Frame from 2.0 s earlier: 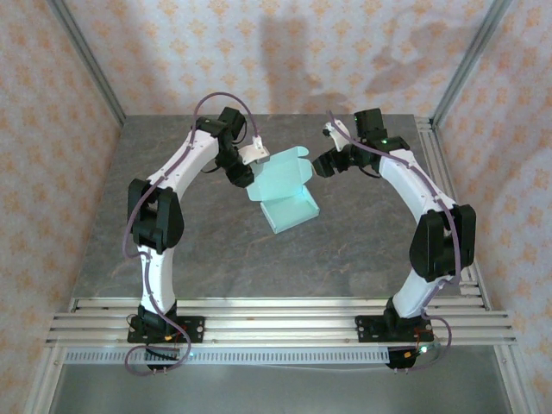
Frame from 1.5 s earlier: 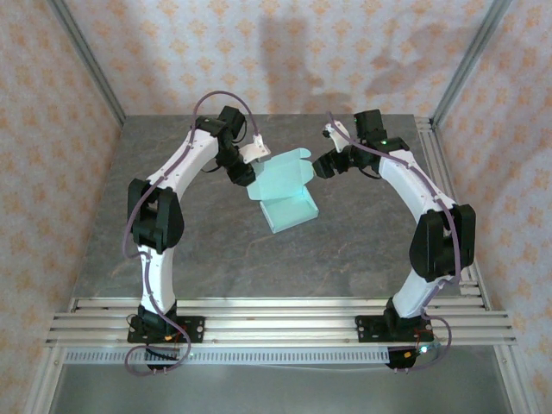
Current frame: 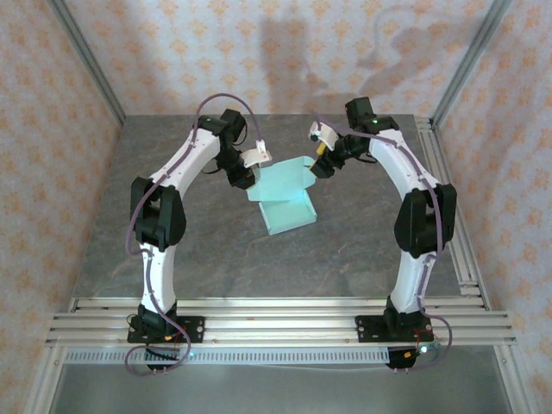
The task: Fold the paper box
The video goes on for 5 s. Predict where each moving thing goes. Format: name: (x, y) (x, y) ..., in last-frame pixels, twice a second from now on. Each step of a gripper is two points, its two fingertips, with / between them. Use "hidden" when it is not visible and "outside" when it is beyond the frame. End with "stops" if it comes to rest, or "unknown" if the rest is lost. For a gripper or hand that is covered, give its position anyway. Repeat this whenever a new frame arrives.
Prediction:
mint green paper box: (285, 197) (285, 197) (284, 198) (284, 198) (284, 198) (284, 197) (284, 195) (285, 183) (287, 172) (289, 160) (291, 164)
robot's left gripper: (252, 186)/(252, 187) (252, 187)/(252, 187) (251, 187)/(251, 188) (251, 188)/(251, 188) (251, 188)/(251, 188) (250, 186)/(252, 190) (249, 186)/(250, 188) (249, 180)/(250, 180) (262, 155)/(262, 155) (268, 149)/(269, 149) (271, 152)/(272, 152)
robot's right gripper: (311, 171)/(318, 154) (308, 177)/(312, 167) (310, 177)/(312, 172) (309, 176)/(312, 170) (309, 177)/(310, 174) (310, 176)/(310, 176) (310, 174)/(310, 173) (310, 169)/(310, 169) (314, 152)/(314, 152) (316, 153)/(316, 153) (316, 158)/(316, 158)

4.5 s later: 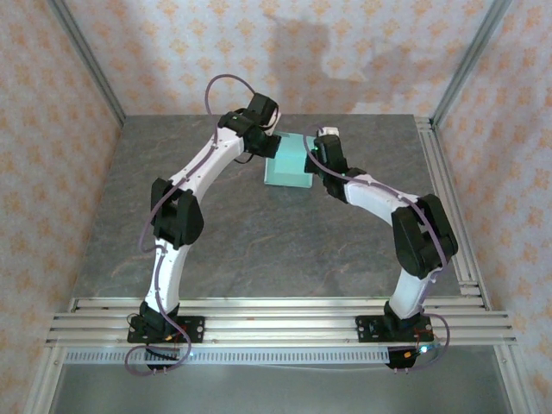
mint green paper box: (289, 160) (291, 164) (292, 168) (292, 171) (292, 174) (297, 176) (295, 178) (293, 179) (292, 179) (295, 181) (297, 182)
robot's left gripper: (268, 149)/(269, 149) (271, 152)/(272, 152) (272, 157)/(273, 157) (271, 161)/(272, 161) (270, 168)/(270, 168) (271, 177)/(271, 177) (270, 179)/(272, 179) (261, 182)/(272, 184) (242, 163)/(265, 161) (259, 177)/(272, 174) (265, 179)/(273, 177)
robot's right gripper: (316, 153)/(316, 153) (316, 158)/(316, 158) (316, 163)/(316, 163) (314, 167)/(314, 167) (310, 172)/(311, 173) (289, 176)/(315, 177) (306, 168)/(333, 171) (319, 143)/(342, 154) (312, 168)/(332, 179) (313, 179)/(326, 184) (311, 178)/(328, 184)

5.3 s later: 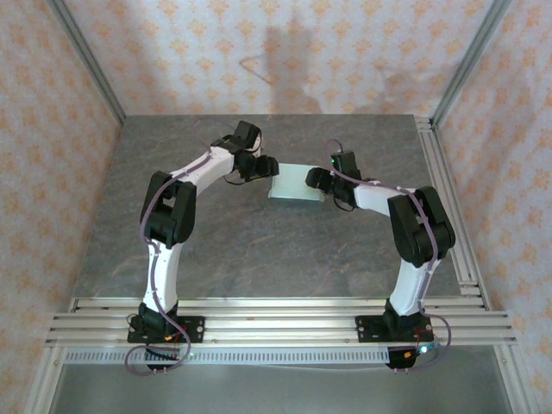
mint green paper box: (297, 182) (297, 184) (297, 184) (297, 185) (296, 185) (295, 182) (298, 175) (305, 163) stops
robot's left gripper: (262, 176)/(275, 173) (272, 178)/(278, 177) (272, 179)/(276, 178) (274, 179)/(274, 179) (272, 181)/(272, 181) (270, 183)/(273, 182) (255, 182)/(269, 179) (274, 168)/(294, 194) (271, 159)/(284, 184) (276, 159)/(283, 178) (280, 164)/(283, 176)
robot's right gripper: (311, 178)/(330, 185) (314, 175)/(336, 186) (309, 171)/(326, 181) (311, 173)/(326, 185) (305, 171)/(318, 185) (306, 169)/(311, 177) (310, 164)/(314, 172) (317, 151)/(321, 160) (320, 154)/(320, 164) (320, 156)/(320, 167) (321, 158)/(321, 168)

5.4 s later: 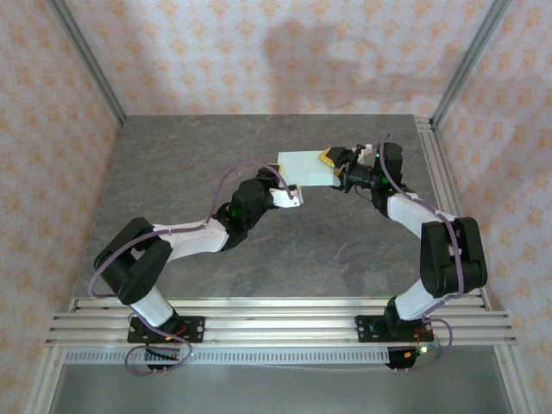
mint green paper box: (306, 169) (301, 186) (287, 195) (282, 213) (283, 217) stops
robot's left gripper: (281, 167)/(284, 178) (278, 183)/(281, 195) (261, 197)/(266, 209) (257, 218)/(262, 229) (259, 220)/(264, 230) (259, 220)/(264, 230) (260, 219)/(265, 229) (261, 219)/(266, 228) (263, 218)/(268, 228) (264, 217)/(269, 227) (259, 208)/(273, 226)
robot's right gripper: (320, 157)/(320, 170) (329, 164)/(337, 183) (343, 174)/(363, 179) (316, 204)/(327, 195) (309, 205)/(316, 197) (308, 199)/(309, 199) (309, 198)/(309, 198) (308, 198)/(308, 198) (310, 197)/(310, 197) (313, 204)/(313, 204) (315, 205)/(315, 205)

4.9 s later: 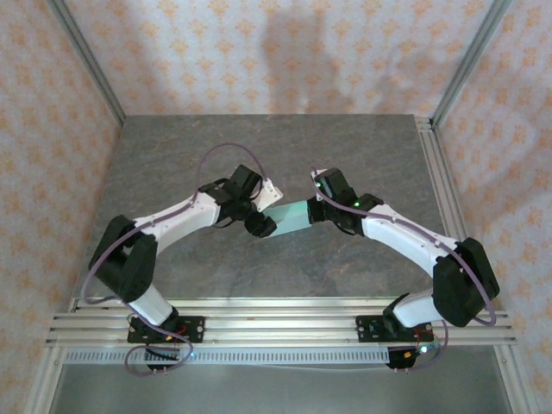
mint green paper box: (286, 219) (286, 215) (287, 212) (287, 211) (286, 211) (285, 210) (285, 208) (285, 206) (285, 205) stops
robot's left gripper: (261, 212)/(273, 227) (243, 200)/(268, 216) (243, 200)/(261, 206) (249, 204)/(257, 206) (252, 204)/(258, 206) (258, 205)/(258, 205) (260, 203)/(261, 203) (261, 205)/(261, 205) (260, 205)/(260, 205) (253, 205)/(272, 204) (244, 193)/(259, 187)

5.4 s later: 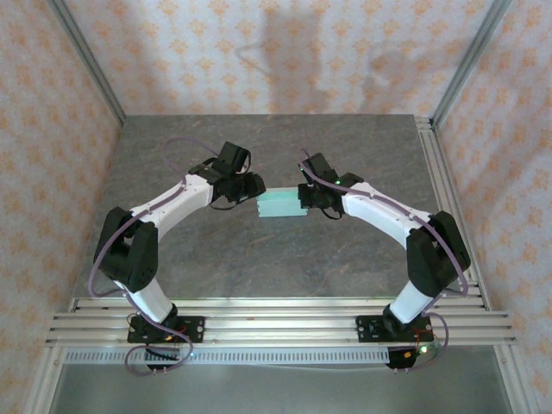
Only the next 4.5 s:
robot's left gripper: (252, 194)/(261, 190) (255, 194)/(263, 190) (256, 196)/(264, 192) (260, 191)/(261, 191) (249, 199)/(267, 193) (223, 190)/(250, 179) (210, 200)/(237, 189) (209, 201)/(237, 190) (208, 202)/(235, 191) (205, 206)/(232, 195)
robot's right gripper: (306, 196)/(310, 196) (296, 186)/(317, 187) (302, 191)/(313, 193) (308, 187)/(310, 188) (301, 186)/(315, 190) (291, 193)/(313, 180) (287, 206)/(291, 181) (292, 207)/(293, 193) (293, 200)/(295, 189) (287, 194)/(288, 183)

